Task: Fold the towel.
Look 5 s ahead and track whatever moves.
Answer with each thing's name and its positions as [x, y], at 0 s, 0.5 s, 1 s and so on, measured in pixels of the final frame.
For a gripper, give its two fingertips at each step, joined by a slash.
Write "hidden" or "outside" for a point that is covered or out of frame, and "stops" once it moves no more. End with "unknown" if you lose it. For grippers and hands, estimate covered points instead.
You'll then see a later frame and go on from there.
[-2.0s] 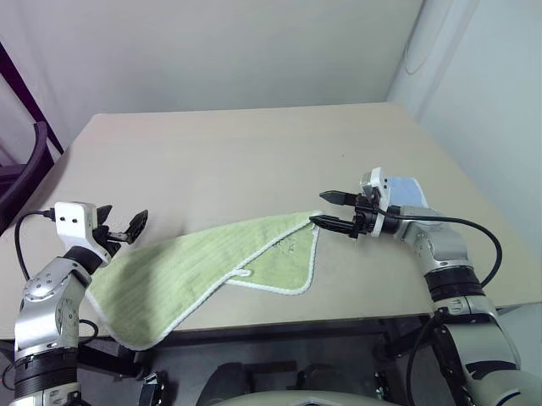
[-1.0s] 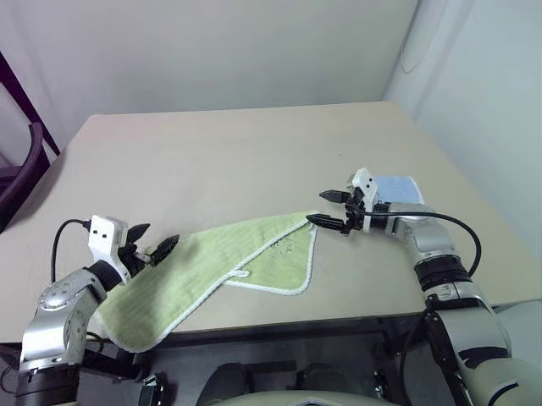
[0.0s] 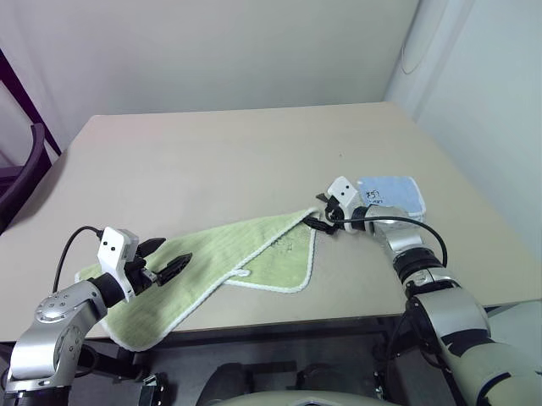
green towel: [198, 271] [197, 268] [222, 222] [239, 201] [247, 186] [248, 185] [252, 182] [251, 184] [213, 140] [220, 137] [252, 206]
left gripper: [166, 239]/[192, 253] [167, 237]/[193, 250] [177, 231]/[201, 247] [195, 243]/[219, 261] [218, 249]/[242, 267] [224, 255]/[245, 278] [229, 265]/[234, 270] [162, 208]/[163, 211] [94, 101]/[96, 104] [108, 107]/[110, 111] [143, 225]/[145, 228]
right gripper: [316, 196]/[302, 219] [307, 200]/[305, 205] [307, 121]/[303, 126] [309, 90]/[307, 95] [313, 76]/[311, 80] [312, 78]/[309, 82] [321, 79]/[318, 83] [338, 90]/[335, 94] [338, 105]/[335, 108] [344, 99]/[342, 102] [363, 171]/[362, 174]

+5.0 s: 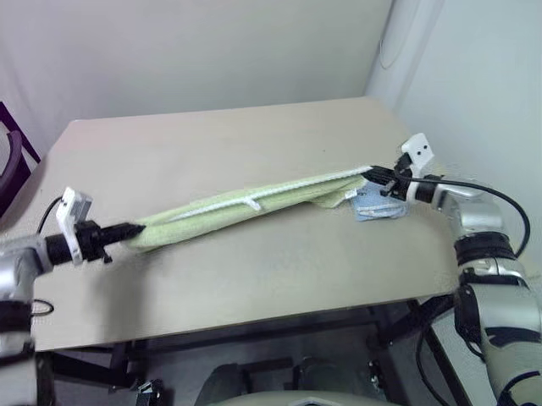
green towel: [252, 206] [251, 249] [240, 257] [234, 252] [233, 248] [232, 246] [232, 246] [232, 246] [232, 246] [255, 240] [257, 240]
left gripper: [143, 225]/[145, 228] [125, 284]/[127, 286] [122, 280]/[124, 282] [115, 257]/[122, 260] [108, 244]/[125, 249] [98, 232]/[121, 239] [152, 252]/[172, 268] [177, 255]/[195, 276] [175, 255]/[194, 275] [176, 249]/[194, 269] [171, 244]/[190, 264]
right gripper: [363, 171]/[362, 174] [377, 226]/[376, 231] [355, 217]/[353, 222] [346, 201]/[338, 208] [351, 187]/[337, 198] [369, 176]/[351, 181] [351, 212]/[359, 226] [336, 228]/[346, 244] [329, 228]/[340, 239] [360, 217]/[363, 221] [339, 209]/[342, 212]

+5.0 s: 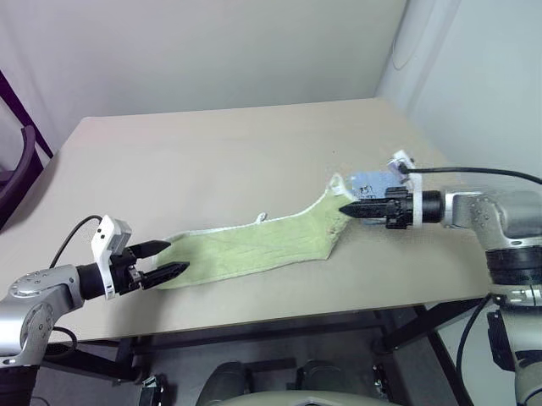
green towel: [257, 240] [246, 248] [243, 251] [242, 251] [242, 252] [240, 252] stops
left gripper: [171, 244]/[190, 264] [170, 241]/[190, 260] [176, 230]/[193, 246] [211, 210]/[220, 217] [255, 220]/[257, 222] [244, 247]/[248, 250] [171, 253]/[182, 259] [163, 285]/[161, 291] [168, 273]/[161, 286] [161, 274]/[151, 293] [162, 266]/[152, 288]
right gripper: [339, 209]/[342, 212] [287, 242]/[288, 245] [282, 230]/[279, 237] [287, 202]/[284, 211] [283, 221]/[282, 223] [278, 235]/[278, 238] [273, 226]/[272, 228] [266, 222]/[265, 225] [270, 224]/[269, 227] stops

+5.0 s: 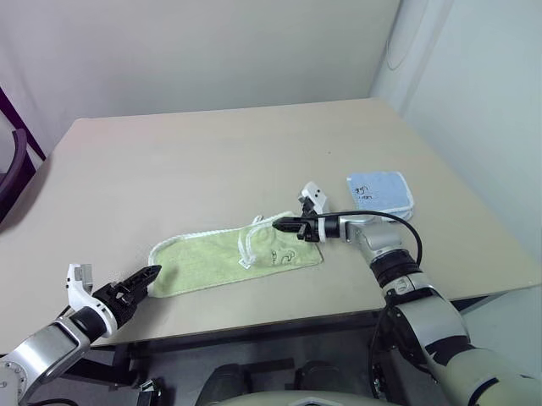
green towel: [237, 255] [238, 253] [242, 251] [254, 248] [264, 242] [275, 239] [280, 240] [278, 242] [275, 243] stops
left gripper: [162, 266]/[152, 288] [164, 269]/[162, 276] [174, 248]/[174, 254] [205, 238]/[203, 243] [244, 222]/[242, 226] [290, 222]/[288, 226] [316, 230]/[312, 231] [322, 235]/[311, 230] [283, 215]/[281, 213] [220, 212]/[238, 222] [207, 232]/[226, 247]
right gripper: [273, 222]/[272, 225] [274, 222]/[274, 225] [277, 221]/[276, 223] [282, 215]/[281, 218] [296, 211]/[295, 214] [312, 208]/[312, 211] [324, 205]/[324, 208] [330, 198]/[329, 201] [322, 189]/[321, 192] [299, 197]/[299, 200] [279, 208]/[278, 211]

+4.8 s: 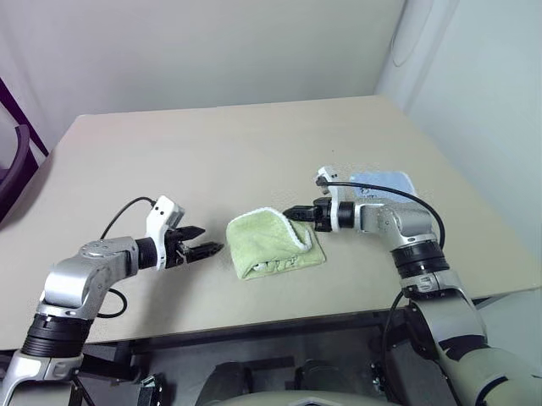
left gripper: [206, 230]/[224, 245] [209, 235]/[228, 250] [211, 239]/[230, 253] [211, 239]/[230, 253] [209, 239]/[229, 252] [208, 238]/[227, 253] [207, 238]/[227, 253] [207, 239]/[228, 254] [207, 240]/[227, 255] [208, 236]/[229, 254] [223, 211]/[243, 230]
right gripper: [284, 211]/[283, 214] [271, 204]/[272, 207] [261, 205]/[262, 208] [257, 217]/[258, 219] [257, 220]/[258, 223] [259, 221]/[261, 224] [263, 220]/[268, 223] [265, 217]/[272, 222] [281, 208]/[285, 211] [293, 218]/[296, 222] [292, 207]/[285, 219]

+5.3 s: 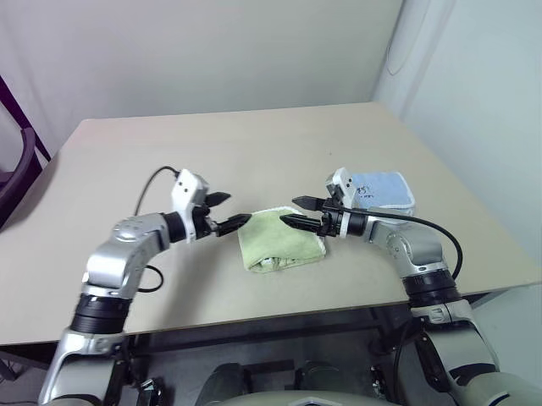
green towel: [280, 239] [282, 244] [283, 243] [283, 243] [283, 243] [284, 243] [298, 240] [306, 241] [290, 227] [191, 195] [102, 173]
left gripper: [231, 195]/[252, 216] [273, 229]/[275, 232] [266, 217]/[268, 219] [228, 226]/[237, 239] [239, 243]/[230, 253] [253, 231]/[243, 250] [285, 223]/[273, 244] [295, 234]/[287, 245] [275, 223]/[272, 229] [178, 188]/[178, 194] [93, 166]/[96, 171]
right gripper: [292, 200]/[279, 217] [284, 238]/[283, 240] [297, 210]/[295, 215] [297, 206]/[303, 211] [297, 207]/[303, 210] [300, 202]/[306, 207] [306, 206]/[312, 210] [310, 206]/[317, 211] [312, 203]/[318, 209] [304, 200]/[311, 206] [296, 200]/[303, 205]

